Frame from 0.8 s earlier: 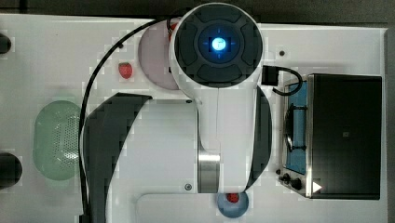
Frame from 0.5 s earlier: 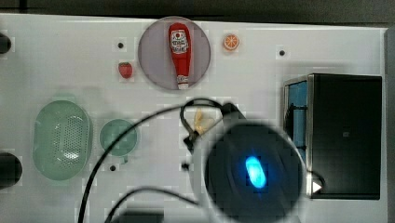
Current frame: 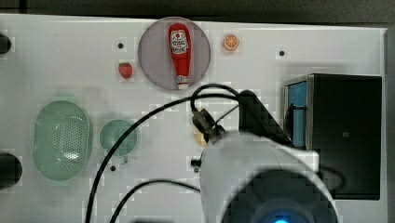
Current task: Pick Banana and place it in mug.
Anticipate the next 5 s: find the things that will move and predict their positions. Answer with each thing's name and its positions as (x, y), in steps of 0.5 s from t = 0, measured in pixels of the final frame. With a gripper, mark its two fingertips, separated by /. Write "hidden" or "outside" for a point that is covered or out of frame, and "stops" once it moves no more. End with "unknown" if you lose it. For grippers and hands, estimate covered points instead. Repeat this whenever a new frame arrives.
yellow peeled banana: (203, 127) hidden hidden hidden hidden (203, 129) (202, 131) (200, 138) hidden (117, 139) (115, 139)
gripper: (237, 162)/(209, 125) (218, 146)/(197, 123) (214, 144)/(191, 127) (218, 141)/(197, 127) (213, 140)/(195, 128) (215, 135)/(205, 128) (217, 134)/(205, 126) (220, 140)/(204, 130) (198, 144)/(182, 133) (132, 150)/(117, 139) (104, 153)/(92, 142)

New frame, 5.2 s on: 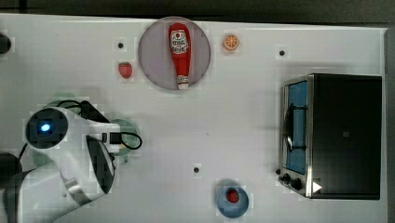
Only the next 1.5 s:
gripper: (106, 151)/(96, 140) (120, 146)/(110, 135) (127, 153)/(109, 133) (125, 149)/(104, 127)

